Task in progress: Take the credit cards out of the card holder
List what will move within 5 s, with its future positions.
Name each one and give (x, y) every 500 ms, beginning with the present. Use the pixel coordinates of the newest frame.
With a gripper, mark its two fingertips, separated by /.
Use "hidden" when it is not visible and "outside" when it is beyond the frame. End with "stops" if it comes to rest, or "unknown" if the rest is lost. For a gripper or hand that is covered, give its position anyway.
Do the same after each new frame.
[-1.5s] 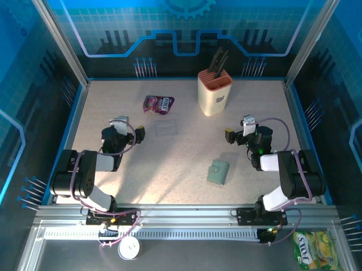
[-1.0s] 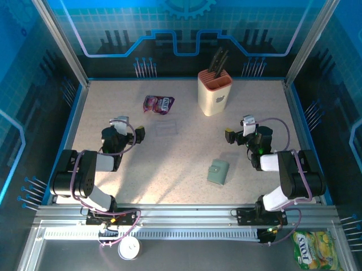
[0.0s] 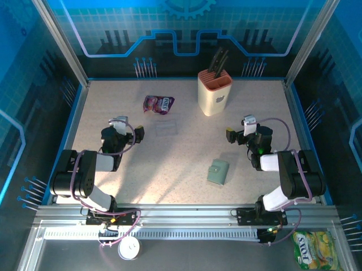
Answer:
clear plastic card stand: (166, 127) (166, 127) (166, 127) (166, 127) (166, 127) (166, 127) (167, 126) (173, 125) (182, 125) (187, 125) (188, 125)
robot's left gripper: (123, 125)/(140, 127) (120, 123)/(138, 123) (117, 119)/(136, 118) (115, 117)/(134, 112) (139, 128)/(151, 118) (150, 122)/(159, 112) (155, 125)/(165, 116) (163, 123)/(173, 115) (173, 123)/(183, 115) (176, 124)/(186, 115) (177, 125)/(186, 116)
robot's right gripper: (229, 128)/(247, 123) (232, 127)/(250, 122) (233, 120)/(252, 117) (231, 125)/(248, 125) (219, 137)/(235, 139) (215, 135)/(231, 136) (215, 135)/(232, 136) (215, 135)/(232, 136) (215, 134)/(232, 136) (215, 137)/(232, 140) (213, 151)/(230, 153)

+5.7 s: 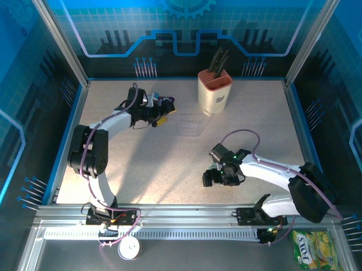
green card holder: (218, 172) (217, 170) (216, 167) (220, 164) (223, 163) (224, 163) (224, 163) (224, 162) (219, 160) (202, 158) (189, 158)
robot's left gripper: (167, 120)/(176, 111) (165, 126)/(175, 117) (162, 131)/(172, 122) (160, 134)/(171, 125) (160, 134)/(171, 125) (160, 133)/(171, 124) (161, 134)/(171, 125) (162, 133)/(171, 123) (162, 134)/(171, 124) (162, 137)/(171, 127) (158, 139)/(166, 129)
robot's right gripper: (207, 184)/(226, 184) (194, 180)/(211, 179) (187, 173)/(204, 170) (192, 165)/(210, 163) (199, 157)/(217, 156) (210, 156)/(228, 156) (214, 162)/(233, 161) (214, 165)/(231, 162) (214, 163)/(229, 160) (193, 159)/(206, 156) (180, 159)/(193, 156)

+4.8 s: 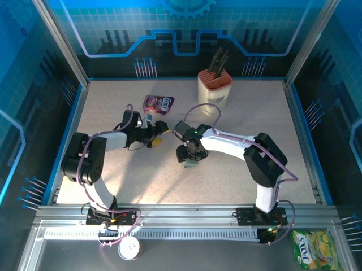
green card holder: (190, 158) (188, 159) (187, 160) (187, 160) (187, 160) (187, 160) (187, 160) (185, 161) stops
robot's left gripper: (161, 140)/(170, 130) (157, 138)/(165, 129) (157, 138)/(165, 129) (155, 142)/(165, 132) (161, 142)/(173, 133) (160, 147)/(168, 140) (161, 146)/(166, 142) (162, 145)/(167, 141) (162, 147)/(167, 142) (165, 146)/(165, 146) (162, 144)/(162, 144)
robot's right gripper: (183, 158)/(196, 155) (181, 160)/(195, 158) (179, 161)/(195, 158) (180, 160)/(197, 155) (179, 156)/(194, 152) (185, 160)/(193, 158) (187, 157)/(193, 155) (187, 159)/(194, 157) (184, 160)/(191, 158) stops

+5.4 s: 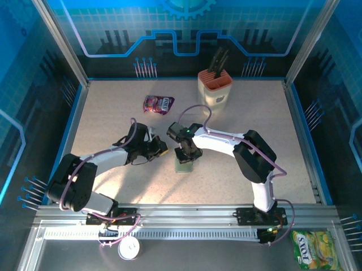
robot's left gripper: (168, 149)/(168, 149) (179, 156)/(179, 156) (181, 161)/(181, 160) (183, 161)/(183, 161) (185, 162)/(185, 161) (185, 162)/(185, 162) (185, 161)/(185, 161) (182, 161)/(183, 160) (178, 161)/(179, 160) (172, 152)/(173, 151) (171, 152)/(173, 151)
robot's right gripper: (186, 161)/(188, 160) (187, 161)/(187, 161) (187, 160)/(187, 160) (190, 160)/(191, 160) (194, 159)/(194, 158) (204, 158)/(204, 158) (202, 160)/(206, 160) (196, 160)/(200, 160) (193, 159)/(195, 159) (192, 161)/(195, 161) (192, 162)/(194, 162)

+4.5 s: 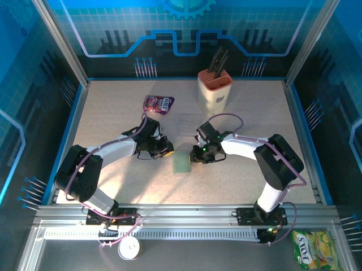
robot's left gripper: (172, 152)/(173, 151) (171, 152)/(173, 151) (171, 151)/(173, 150) (170, 151)/(172, 150) (168, 150)/(170, 149) (167, 151)/(169, 150) (169, 155)/(170, 155) (171, 159)/(171, 159) (171, 159)/(171, 159) (168, 159)/(168, 159) (168, 160)/(168, 160)
robot's right gripper: (192, 161)/(195, 161) (192, 162)/(194, 162) (192, 161)/(193, 161) (193, 155)/(194, 155) (193, 152)/(194, 152) (188, 150)/(188, 150) (191, 151)/(192, 150) (202, 154)/(203, 154) (207, 160)/(208, 159) (203, 158)/(204, 158) (205, 157)/(206, 156)

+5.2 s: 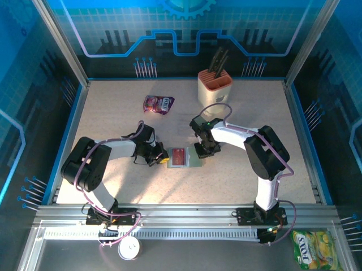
robot's left gripper: (168, 160)/(168, 160) (168, 160)/(168, 160) (168, 160)/(168, 159) (168, 159)/(168, 159) (168, 159)/(168, 159) (166, 161)/(166, 161) (172, 157)/(172, 157) (173, 158)/(173, 158) stops
robot's right gripper: (205, 156)/(206, 156) (205, 156)/(207, 156) (208, 156)/(214, 155) (209, 155)/(218, 154) (209, 157)/(218, 155) (209, 154)/(219, 152) (200, 148)/(210, 146) (194, 154)/(203, 153) (195, 158)/(205, 158) (195, 160)/(205, 160) (186, 155)/(195, 155)

